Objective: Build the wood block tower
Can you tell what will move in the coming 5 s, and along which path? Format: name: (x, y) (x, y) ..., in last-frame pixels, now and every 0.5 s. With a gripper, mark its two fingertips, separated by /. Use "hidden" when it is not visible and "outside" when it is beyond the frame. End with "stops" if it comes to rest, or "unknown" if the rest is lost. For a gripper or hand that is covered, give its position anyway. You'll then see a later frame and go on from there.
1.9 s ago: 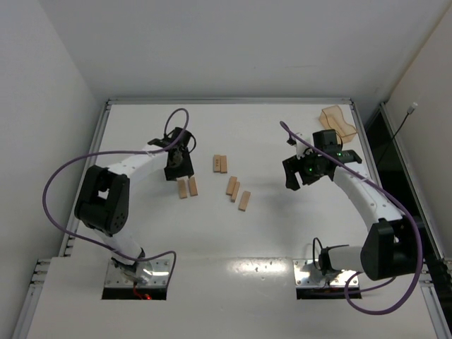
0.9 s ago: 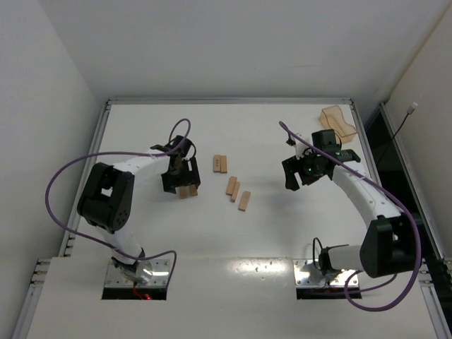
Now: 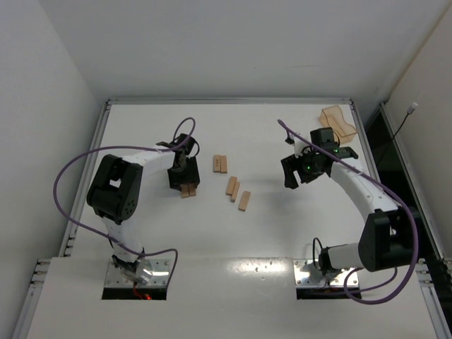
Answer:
wood block: (184, 188) (184, 188) (189, 174) (208, 154) (212, 157) (215, 159) stops
wood block: (191, 186) (191, 186) (195, 174) (214, 153) (218, 157) (221, 159) stops
robot's left gripper: (185, 190)/(196, 187) (186, 189)/(196, 187) (190, 177)/(200, 175) (211, 153)/(220, 152) (212, 161)/(222, 160) (215, 161)/(225, 161) stops

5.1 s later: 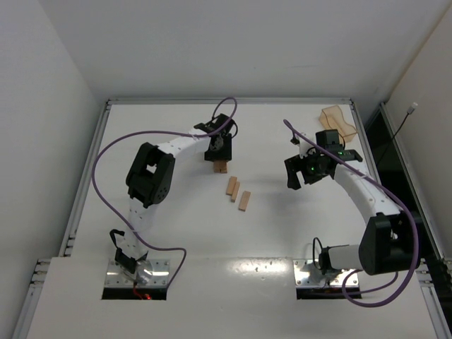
wood block: (235, 191) (235, 191) (235, 191) (235, 191) (235, 191) (235, 191) (235, 191) (235, 191) (237, 192) (240, 193) (253, 172)
wood block: (244, 201) (244, 201) (244, 201) (244, 201) (244, 201) (244, 201) (244, 201) (244, 201) (244, 201) (252, 201) (253, 200)
robot's left gripper: (218, 161)/(227, 161) (218, 162)/(227, 162) (212, 166)/(232, 166) (214, 150)/(236, 150) (164, 122)/(189, 117) (131, 134)/(155, 125) (124, 139)/(147, 128) (126, 144)/(149, 134) (126, 145)/(149, 134) (126, 145)/(150, 134) (131, 145)/(154, 136)
robot's right gripper: (288, 185)/(304, 177) (288, 185)/(304, 178) (288, 186)/(304, 178) (289, 184)/(306, 176) (266, 191)/(278, 181) (234, 189)/(247, 182) (234, 189)/(245, 186) (231, 188)/(242, 185) (234, 189)/(241, 187) (238, 191)/(240, 190) (251, 169)/(252, 169)

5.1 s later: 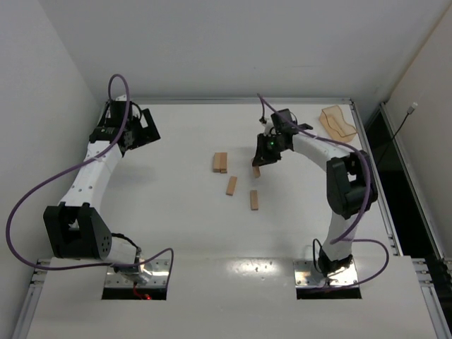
wood block: (254, 200) (254, 200) (254, 200) (254, 200) (254, 200) (254, 200) (254, 200) (259, 194) (272, 170) (276, 163) (275, 161)
robot's left gripper: (134, 145)/(157, 136) (140, 142)/(163, 136) (139, 142)/(163, 136) (137, 146)/(161, 139) (136, 150)/(159, 142) (134, 151)/(157, 143) (129, 154)/(153, 145) (124, 158)/(147, 148) (129, 158)/(151, 148) (130, 146)/(154, 138) (131, 147)/(154, 139)
robot's right gripper: (254, 165)/(255, 165) (257, 170)/(258, 171) (259, 159)/(265, 162) (271, 161)/(282, 162) (270, 189)/(282, 189) (259, 194)/(271, 195) (249, 195)/(260, 195) (254, 197)/(257, 197) (268, 163)/(272, 163) (270, 154)/(273, 153) (272, 160)/(275, 160)

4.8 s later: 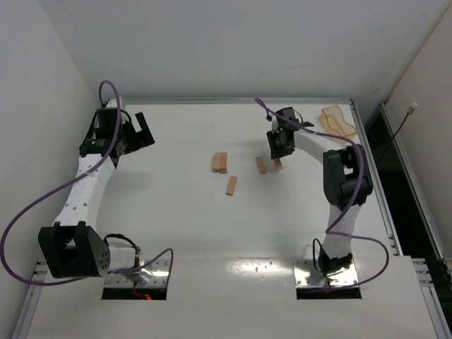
wood block: (261, 165) (261, 165) (261, 165) (261, 165) (261, 165) (261, 165) (261, 165) (261, 165) (263, 164) (262, 165) (250, 158)
wood block: (276, 161) (273, 162) (271, 162) (270, 162) (270, 162) (270, 162) (270, 162) (270, 162) (270, 162) (268, 164) (257, 159)
robot's right gripper: (273, 157)/(276, 156) (270, 160)/(273, 159) (268, 158)/(271, 157) (266, 159)/(271, 158) (260, 155)/(270, 153) (255, 157)/(273, 152) (259, 168)/(277, 163) (257, 169)/(275, 165) (260, 166)/(272, 163) (260, 166)/(268, 165) (248, 160)/(257, 161)

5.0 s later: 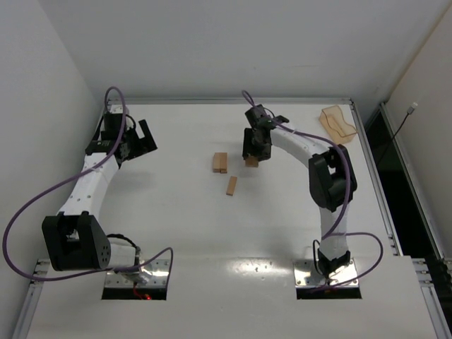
wood block: (249, 157) (229, 149) (223, 152) (220, 157) (219, 159) (218, 160) (218, 160) (218, 160) hidden hidden hidden
wood block: (256, 158) (236, 149) (229, 152) (226, 157) (225, 159) (224, 160) (224, 160) (224, 160) hidden hidden hidden
robot's left gripper: (133, 155)/(156, 146) (132, 155)/(155, 146) (130, 157)/(153, 148) (128, 159)/(152, 151) (128, 161)/(151, 152) (128, 161)/(151, 152) (128, 160)/(151, 152) (139, 156)/(162, 151) (202, 176)/(223, 182) (231, 180)/(245, 184) (228, 185)/(239, 188)
robot's right gripper: (246, 159)/(255, 160) (227, 147)/(236, 148) (219, 153)/(228, 153) (218, 158)/(227, 158) (217, 160)/(226, 160) (215, 161)/(224, 160) (209, 160)/(228, 159) (212, 140)/(235, 136) (278, 157)/(303, 155) (308, 172)/(326, 172) (313, 169)/(331, 170)

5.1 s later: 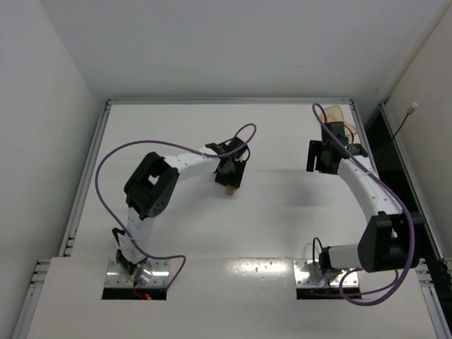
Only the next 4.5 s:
wood block: (231, 186) (234, 187) (234, 163) (222, 146) (220, 151) (220, 152) (220, 156) stops
robot's left gripper: (230, 186)/(238, 188) (234, 190)/(238, 191) (240, 160)/(243, 161) (219, 147)/(223, 147) (221, 153)/(225, 154) (222, 154)/(225, 155) (221, 158)/(224, 158) (215, 159)/(228, 161) (208, 148)/(230, 152) (187, 159)/(211, 164)
robot's right gripper: (313, 169)/(332, 171) (316, 168)/(336, 170) (304, 170)/(322, 172) (298, 166)/(315, 168) stops

